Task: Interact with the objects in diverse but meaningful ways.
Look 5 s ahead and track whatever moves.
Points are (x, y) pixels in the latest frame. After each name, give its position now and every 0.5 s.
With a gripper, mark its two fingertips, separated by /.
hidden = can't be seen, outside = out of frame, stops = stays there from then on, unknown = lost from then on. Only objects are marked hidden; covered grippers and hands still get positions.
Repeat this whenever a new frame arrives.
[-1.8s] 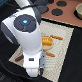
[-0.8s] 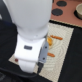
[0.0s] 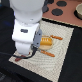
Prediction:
gripper: (29, 44)/(31, 38) (27, 41)/(29, 35) (26, 35)/(27, 30) (25, 30)/(26, 25) (26, 27)/(27, 22) (29, 25)/(29, 21) (29, 26)/(29, 22) (28, 26)/(28, 22) (27, 26)/(27, 22) (27, 28)/(27, 20) (22, 30)/(25, 22)

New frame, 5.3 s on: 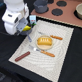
small gray frying pan: (24, 29) (24, 29) (24, 29) (24, 29) (24, 30) (23, 32) (24, 33) (34, 27) (41, 16) (48, 7) (52, 2)
yellow cheese wedge: (27, 28) (27, 28) (27, 28) (27, 28) (26, 29) (24, 31) (25, 32) (34, 26) (42, 14) (48, 5) (51, 0)
gripper: (18, 33)/(24, 25) (14, 35)/(22, 29) (14, 37)/(22, 30) (13, 38)/(21, 32) (13, 39)/(20, 34) (16, 37)/(18, 35) (18, 36)/(18, 36) (26, 30)/(27, 30) (34, 19)/(34, 18) (41, 10)/(42, 10) (46, 5)/(47, 5)

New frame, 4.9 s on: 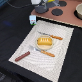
small gray frying pan: (51, 2) (54, 1) (57, 0) (59, 0) (61, 3) (60, 6) (59, 10) (59, 10) (59, 10) (60, 9) (60, 9)
yellow cheese wedge: (51, 0) hidden hidden hidden (62, 1) (62, 5) (60, 9) (61, 9) (61, 9) (61, 8) (61, 8)
gripper: (46, 6)/(46, 6) (50, 4)/(50, 4) (53, 3)/(54, 2) (56, 2)/(56, 2) (57, 7)/(57, 6) (56, 10)/(56, 10) (54, 13)/(54, 13) (54, 14)/(56, 12) (54, 12)/(60, 7) (56, 2)/outside outside

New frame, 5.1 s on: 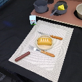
gripper: outside outside (56, 2)/outside (58, 4)/outside (61, 7)/(66, 1) (61, 10)/(65, 4) (60, 12)/(63, 5) (59, 13)/(62, 7) stops

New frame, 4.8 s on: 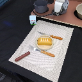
gripper: (59, 13)/(62, 7) (61, 11)/(64, 5) (61, 11)/(64, 5) (60, 13)/(63, 7) (59, 13)/(62, 7) (57, 16)/(61, 10) (57, 17)/(60, 11) (58, 15)/(59, 12) (59, 14)/(59, 13) stops

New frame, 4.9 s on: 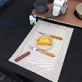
gripper: (59, 14)/(59, 13) (57, 16)/(60, 11) (59, 15)/(62, 9) (60, 12)/(63, 6) (59, 13)/(63, 8) (57, 11)/(63, 6) (53, 18)/(60, 12) (45, 28)/(53, 22) (38, 39)/(46, 31) (39, 42)/(41, 32) (36, 46)/(36, 35)

